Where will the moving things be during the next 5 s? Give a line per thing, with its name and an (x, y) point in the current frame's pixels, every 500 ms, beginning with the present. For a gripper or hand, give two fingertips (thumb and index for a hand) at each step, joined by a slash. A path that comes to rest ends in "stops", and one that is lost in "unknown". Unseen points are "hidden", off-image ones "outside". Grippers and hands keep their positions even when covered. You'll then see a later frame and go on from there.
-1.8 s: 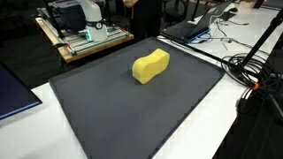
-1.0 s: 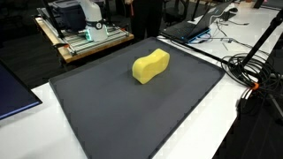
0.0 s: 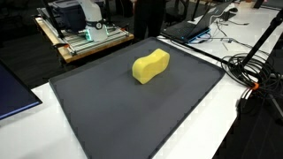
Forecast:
human hand on the left: (135, 0)/(133, 2) (135, 0)/(133, 2) outside outside (135, 4)/(134, 13) (138, 4)/(136, 13) (138, 3)/(135, 10) (137, 2)/(135, 7) stops
gripper: outside (142, 4)/(155, 4) (133, 19)/(147, 17) (116, 29)/(132, 24) (108, 34)/(125, 27) (106, 39)/(125, 32) (116, 35)/(137, 29) (132, 28)/(156, 25) (144, 18)/(165, 21) (161, 15)/(176, 20) (163, 17)/(178, 21)

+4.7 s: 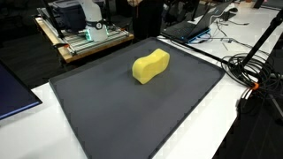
human hand on the left: (138, 2)/(134, 6) (137, 2)/(133, 6) (137, 2)/(133, 5) (136, 2)/(132, 5) (134, 1)/(130, 5) (133, 2)/(129, 5) (132, 2)/(128, 5) outside outside outside outside
gripper: (163, 16)/(178, 21) (170, 18)/(184, 21) (180, 24)/(192, 27) (184, 25)/(194, 27) (173, 19)/(182, 21) (173, 10)/(182, 11) (157, 8)/(169, 7) (130, 12)/(145, 9) (130, 13)/(144, 10) (129, 21)/(143, 14) (131, 38)/(145, 27)

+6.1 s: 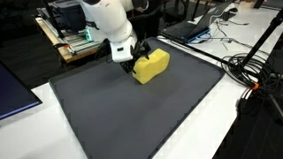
human hand on the left: (142, 4)/(141, 11) outside outside outside outside outside outside outside outside outside (133, 1)/(130, 5)
gripper: (134, 72)/(146, 60) (135, 74)/(146, 61) (138, 73)/(146, 62) (141, 70)/(145, 65) (143, 69)/(145, 67) (143, 69)/(145, 67) (143, 69)/(145, 67) (143, 69)/(145, 67) (140, 71)/(146, 63) (138, 68)/(148, 55) (136, 63)/(148, 50)

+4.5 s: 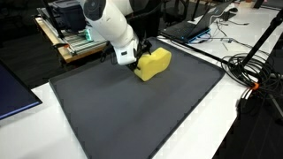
gripper: (138, 69)/(148, 55) (136, 64)/(148, 51) (140, 51)/(155, 41) (140, 47)/(157, 43) (142, 38)/(160, 38) (149, 27)/(167, 29) (155, 21)/(172, 23) (163, 21)/(178, 25) (166, 23)/(182, 29) (162, 34)/(181, 37) (148, 48)/(171, 49)

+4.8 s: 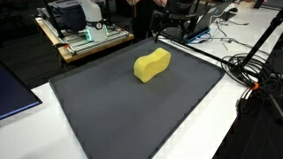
human hand on the left: (136, 2)/(132, 5) outside outside (135, 1)/(131, 5) (134, 1)/(131, 4) (133, 1)/(130, 4) (131, 1)/(128, 4) (130, 0)/(128, 2) outside (130, 0)/(128, 2) outside
gripper: (155, 42)/(177, 43) (140, 56)/(163, 55) (126, 67)/(148, 63) (117, 71)/(135, 65) (111, 67)/(126, 58) (112, 68)/(126, 59) (113, 66)/(125, 57) (116, 60)/(127, 50) (119, 54)/(129, 44) (133, 43)/(143, 34) (135, 41)/(146, 33)

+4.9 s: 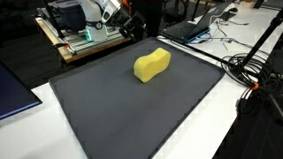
gripper: (136, 41)/(147, 33) (135, 41)/(146, 33) (144, 44)/(157, 39) (140, 53)/(153, 53) (147, 41)/(161, 42) (151, 35)/(166, 38) (145, 45)/(159, 51) (142, 50)/(155, 57) (141, 53)/(153, 60) (140, 56)/(153, 63) (139, 60)/(151, 67)

